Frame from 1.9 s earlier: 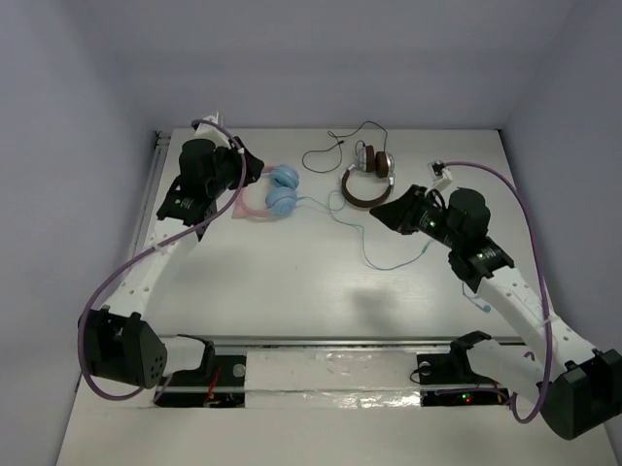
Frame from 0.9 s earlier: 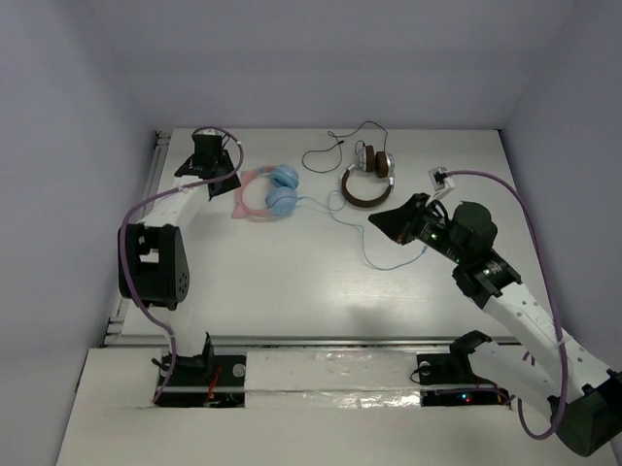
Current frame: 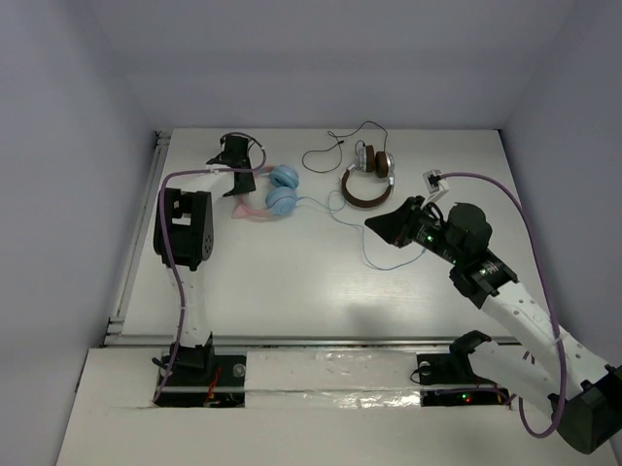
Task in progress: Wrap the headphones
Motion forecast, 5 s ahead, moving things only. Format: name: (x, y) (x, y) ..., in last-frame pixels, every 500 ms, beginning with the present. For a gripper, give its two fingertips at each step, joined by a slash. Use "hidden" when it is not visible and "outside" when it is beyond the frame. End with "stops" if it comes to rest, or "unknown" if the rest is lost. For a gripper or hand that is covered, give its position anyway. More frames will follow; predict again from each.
pink and blue cat-ear headphones: (269, 193) (278, 186) (284, 178) (295, 172) (302, 152) (291, 131) (273, 168) (298, 212) (338, 251) (352, 257) (355, 240)
robot's left gripper: (235, 195)/(247, 193) (243, 190)/(246, 190) (240, 162)/(245, 161) (257, 169)/(261, 169) (263, 146)/(267, 146) (255, 129)/(259, 128) (230, 162)/(234, 160) (258, 210)/(261, 209) (313, 249)/(316, 250) (329, 250)/(332, 251) (337, 223)/(339, 224)
robot's right gripper: (365, 221)/(366, 220) (361, 223)/(361, 223) (349, 214)/(355, 213) (343, 199)/(359, 192) (342, 220)/(352, 213) (351, 231)/(351, 231) (370, 210)/(370, 210) (391, 115)/(391, 115) (345, 119)/(345, 119) (344, 133)/(344, 133) (348, 161)/(348, 161)

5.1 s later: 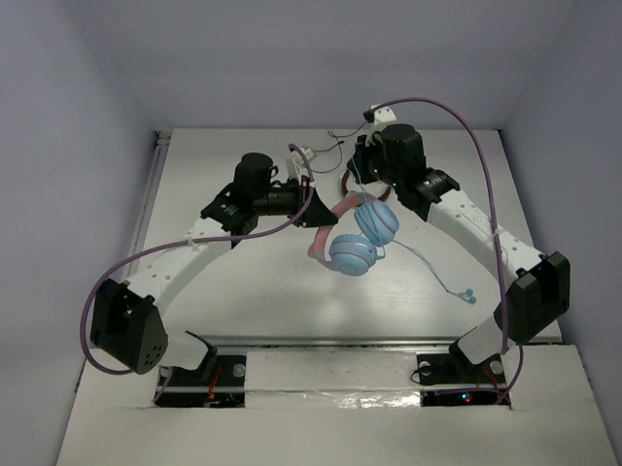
pink and blue cat-ear headphones: (356, 236) (350, 209) (347, 188) (344, 171) (342, 158) (332, 138) (297, 121) (273, 132) (281, 166) (303, 210) (310, 245)
robot's left gripper: (335, 218)/(337, 219) (326, 191)/(329, 192) (320, 172)/(323, 173) (312, 160)/(315, 160) (308, 149)/(311, 149) (293, 128)/(297, 127) (247, 125)/(252, 123) (214, 142)/(219, 140) (221, 166)/(226, 165) (258, 204)/(263, 205) (271, 228)/(276, 229)
robot's right gripper: (349, 163)/(349, 163) (340, 180)/(340, 180) (328, 202)/(330, 199) (326, 223)/(327, 220) (317, 232)/(316, 229) (315, 260)/(314, 258) (319, 283)/(319, 283) (323, 288)/(323, 288) (319, 275)/(319, 275) (318, 251)/(318, 251) (331, 235)/(331, 235)

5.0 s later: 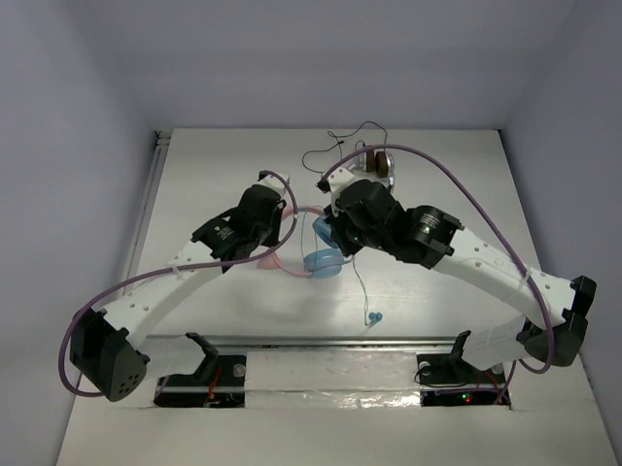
pink and blue cat-ear headphones: (310, 245) (317, 263) (323, 263) (326, 259) (319, 219) (317, 191) (305, 177) (294, 163) (286, 154) (285, 154) (279, 159)
robot's left gripper: (271, 228)/(276, 229) (280, 242)/(284, 244) (290, 244)/(294, 246) (293, 236)/(297, 238) (285, 202)/(288, 203) (277, 177)/(281, 178) (255, 164)/(260, 164) (242, 160)/(247, 158) (240, 159)/(244, 157) (239, 157)/(243, 156) (232, 160)/(237, 159)
robot's right gripper: (331, 235)/(331, 235) (348, 212)/(348, 212) (360, 202)/(360, 202) (367, 201)/(367, 201) (347, 219)/(347, 219) (334, 235)/(334, 235) (322, 246)/(322, 246) (314, 258)/(315, 257) (308, 272)/(310, 269) (310, 286)/(313, 283) (313, 302)/(313, 302)

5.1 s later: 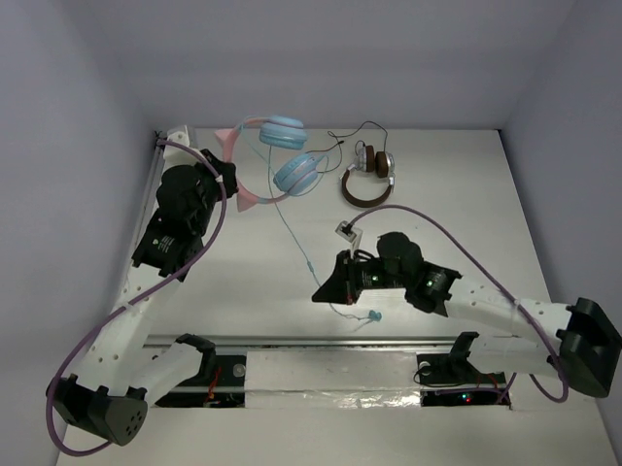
pink and blue cat-ear headphones: (277, 160) (283, 194) (293, 229) (301, 257) (310, 275) (323, 284) (330, 275) (336, 264) (342, 252) (346, 234) (353, 223)
robot's left gripper: (227, 165)/(232, 163) (226, 201)/(231, 200) (252, 228)/(257, 228) (267, 245)/(272, 246) (274, 253)/(279, 255) (290, 264)/(294, 267) (300, 252)/(304, 254) (307, 248)/(310, 251) (306, 227)/(309, 229) (305, 205)/(309, 207) (309, 203)/(314, 205)
robot's right gripper: (311, 299)/(311, 299) (315, 278)/(315, 278) (313, 266)/(313, 266) (322, 254)/(322, 254) (343, 246)/(343, 246) (350, 228)/(350, 228) (359, 224)/(359, 224) (367, 215)/(367, 215) (354, 217)/(360, 215) (348, 228)/(360, 225) (343, 232)/(352, 229)

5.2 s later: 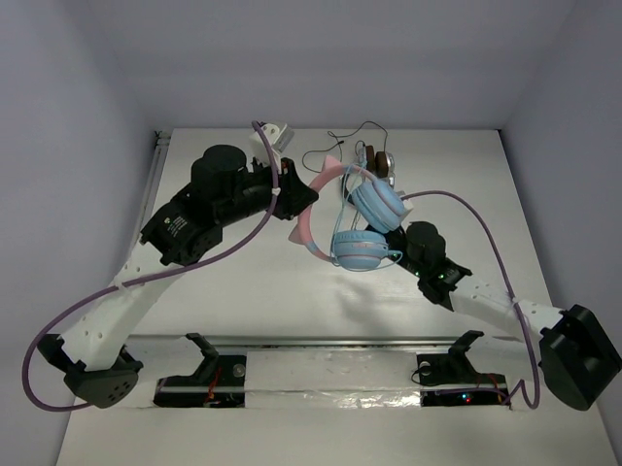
pink and blue cat-ear headphones: (357, 217) (359, 215) (359, 197) (349, 180) (343, 190) (347, 211) (351, 220) (350, 220) (346, 227) (341, 226) (341, 224)
robot's left gripper: (314, 192)/(318, 194) (320, 192)/(325, 194) (314, 177)/(319, 178) (301, 173)/(306, 173) (298, 184)/(302, 184) (307, 216)/(311, 215) (312, 225)/(316, 224) (309, 221)/(314, 220) (309, 227)/(313, 227) (305, 223)/(310, 223) (305, 222)/(309, 221)
robot's right gripper: (343, 237)/(352, 234) (347, 232)/(356, 230) (342, 242)/(342, 242) (340, 259)/(340, 259) (331, 267)/(331, 267) (320, 243)/(320, 243) (329, 227)/(329, 227) (326, 226)/(326, 226) (323, 232)/(329, 235) (313, 234)/(326, 238) (318, 236)/(321, 236)

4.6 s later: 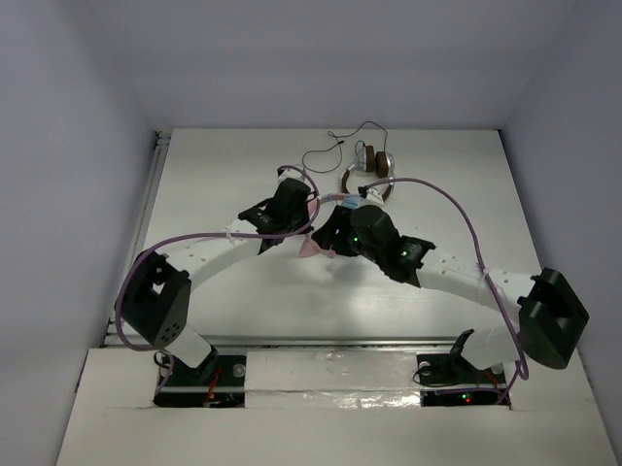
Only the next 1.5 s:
pink and blue cat-ear headphones: (340, 224) (341, 224) (348, 242) (347, 264)
robot's left gripper: (305, 222)/(309, 222) (304, 222)/(309, 222) (316, 250)/(321, 250) (309, 254)/(314, 255)
robot's right gripper: (312, 235)/(327, 239) (323, 231)/(323, 231) (372, 214)/(372, 214) (367, 224)/(367, 224)

